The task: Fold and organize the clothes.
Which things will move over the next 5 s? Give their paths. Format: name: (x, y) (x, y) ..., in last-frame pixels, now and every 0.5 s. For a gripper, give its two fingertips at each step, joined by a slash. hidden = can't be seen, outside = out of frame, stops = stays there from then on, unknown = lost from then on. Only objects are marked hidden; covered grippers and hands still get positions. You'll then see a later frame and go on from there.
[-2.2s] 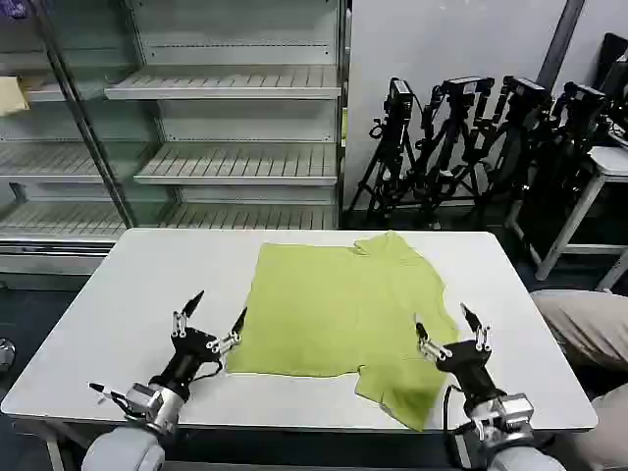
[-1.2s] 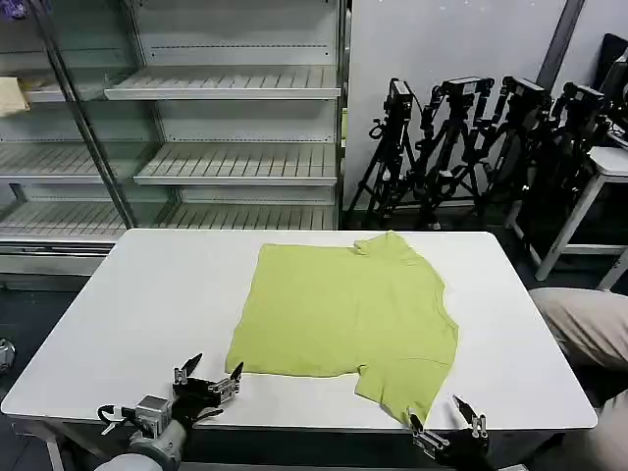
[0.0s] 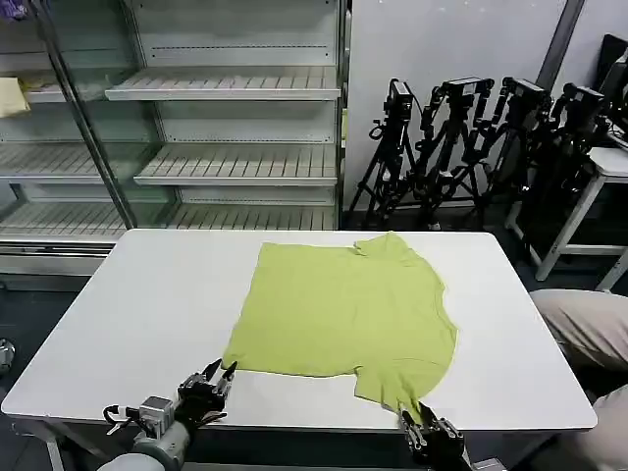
lime green T-shirt: (347, 319) (348, 316) (348, 309) (347, 296) (347, 290) stops
robot's left gripper: (229, 367)/(230, 367) (236, 354)/(237, 354) (242, 325)/(243, 325) (243, 307)/(243, 307) (248, 299)/(248, 299) (235, 300)/(264, 303) (226, 303)/(257, 307) (226, 314)/(257, 318) (243, 324)/(243, 324) stops
robot's right gripper: (403, 405)/(403, 405) (412, 381)/(412, 381) (418, 338)/(418, 338) (414, 300)/(414, 300) (412, 299)/(412, 299) (393, 300)/(424, 294) (405, 297)/(437, 291) (432, 324)/(444, 321) (441, 342)/(441, 342) (445, 341)/(445, 341) (430, 345)/(465, 340)

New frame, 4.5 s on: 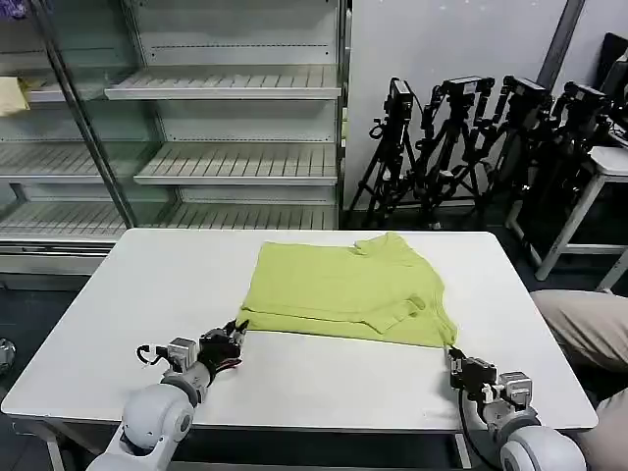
lime green T-shirt: (347, 290) (347, 291) (346, 291) (346, 291) (347, 299) (347, 314) (341, 331) (336, 339) stops
robot's left gripper: (244, 325)/(244, 325) (244, 326)/(245, 326) (244, 325)/(245, 325) (245, 325)/(246, 325) (242, 330)/(243, 330) (239, 353)/(240, 354) (224, 372)/(225, 373) (215, 379)/(216, 379) (188, 369)/(225, 375) (182, 327)/(219, 330) (200, 288)/(232, 292)
robot's right gripper: (445, 341)/(445, 341) (430, 345)/(465, 340) (445, 329)/(449, 328) (441, 333)/(441, 333) (443, 344)/(443, 344) (444, 370)/(444, 370) (441, 384)/(441, 384) (444, 390)/(444, 390) (426, 386)/(463, 375) (413, 328)/(450, 321) (382, 278)/(413, 274)

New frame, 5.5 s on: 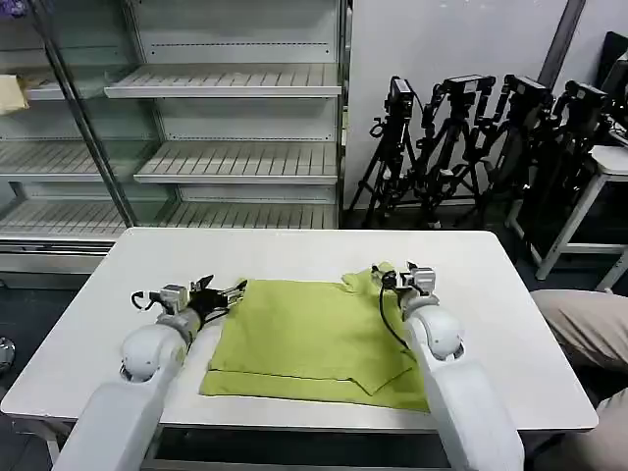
lime green T-shirt: (333, 341) (333, 341) (332, 340) (330, 339) (328, 339) (325, 344) (325, 354) stops
robot's left gripper: (218, 276)/(246, 280) (223, 274)/(250, 278) (239, 281)/(240, 281) (243, 281)/(244, 281) (239, 278)/(239, 278) (233, 287)/(233, 287) (236, 308)/(236, 308) (231, 322)/(231, 322) (230, 323)/(230, 323) (230, 326)/(231, 326) (211, 324)/(243, 332)
robot's right gripper: (373, 258)/(402, 255) (372, 261)/(400, 260) (384, 263)/(384, 263) (380, 261)/(380, 261) (388, 259)/(388, 259) (397, 274)/(397, 274) (405, 295)/(405, 295) (408, 307)/(408, 307) (410, 306)/(410, 306) (411, 312)/(411, 312) (400, 322)/(434, 316)

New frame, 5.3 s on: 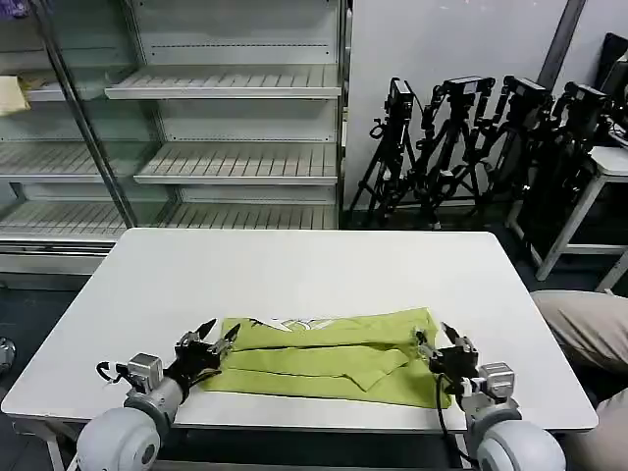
lime green T-shirt: (328, 358) (328, 358) (329, 358) (329, 358) (316, 355) (249, 346) (229, 343) (253, 345) (260, 346) stops
robot's left gripper: (211, 322)/(244, 327) (211, 333)/(244, 334) (228, 345)/(229, 345) (232, 349)/(233, 349) (214, 336)/(215, 336) (122, 308)/(123, 309) (170, 299)/(170, 299) (243, 308)/(243, 309) (274, 318)/(275, 318) (270, 311)/(302, 327) (257, 293)/(291, 306)
robot's right gripper: (413, 325)/(448, 319) (426, 326)/(464, 321) (428, 327)/(466, 322) (422, 330)/(460, 324) (419, 329)/(457, 323) (415, 324)/(453, 317) (423, 323)/(461, 317) (434, 324)/(473, 318) stops

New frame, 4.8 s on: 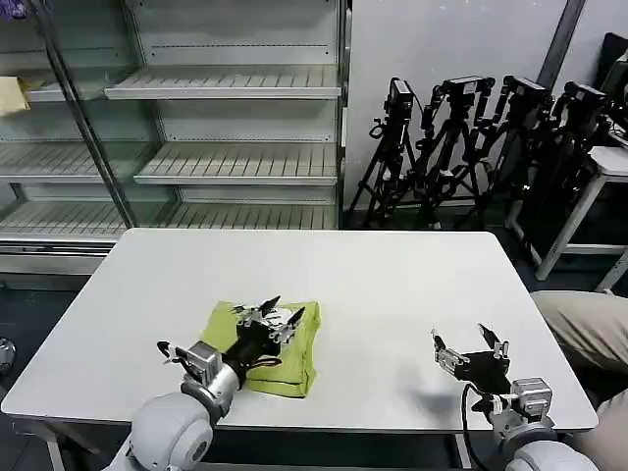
lime green T-shirt: (260, 347) (260, 347) (260, 347) (257, 344) (213, 338) (199, 333) (224, 330) (249, 328) (269, 318) (294, 319) (319, 327)
robot's left gripper: (273, 298)/(307, 312) (213, 306)/(247, 313) (217, 327)/(217, 327) (219, 335)/(220, 335) (193, 327)/(194, 328) (89, 276)/(89, 276) (219, 313)/(219, 314) (268, 303)/(269, 303) (294, 289)/(295, 289) (304, 283)/(339, 281) (319, 260)/(354, 256)
robot's right gripper: (433, 324)/(472, 318) (432, 323)/(471, 318) (432, 323)/(471, 317) (430, 323)/(469, 317) (429, 323)/(467, 316) (424, 320)/(462, 314) (430, 321)/(470, 315) (438, 316)/(478, 311) (444, 309)/(484, 303) (444, 302)/(483, 295) (441, 298)/(480, 292)

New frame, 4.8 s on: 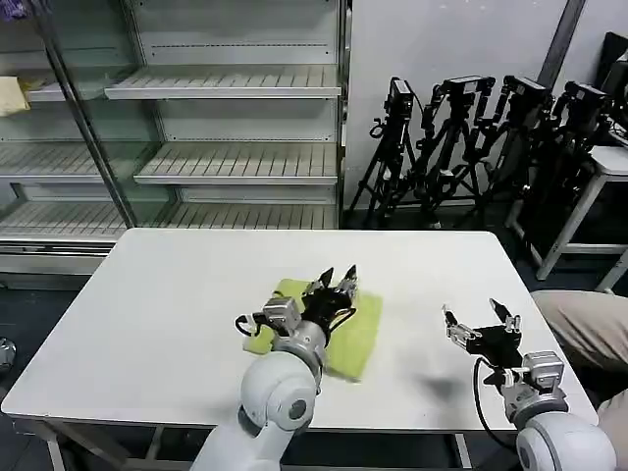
lime green T-shirt: (319, 327) (320, 328) (321, 329) (323, 329) (326, 329) (329, 329) (334, 330) stops
robot's left gripper: (326, 271)/(361, 268) (268, 253)/(303, 254) (203, 270)/(238, 276) (190, 287)/(226, 295) (189, 293)/(224, 302) (192, 297)/(227, 305) (195, 283)/(231, 294) (207, 276)/(242, 290) (208, 272)/(244, 284) (196, 270)/(233, 282) (195, 265)/(232, 279)
robot's right gripper: (444, 299)/(483, 293) (431, 299)/(469, 293) (369, 325)/(403, 314) (337, 350)/(370, 336) (347, 358)/(379, 344) (369, 351)/(401, 337) (399, 300)/(434, 290) (428, 269)/(466, 263) (439, 266)/(477, 261) (434, 260)/(472, 254) (438, 262)/(477, 257)

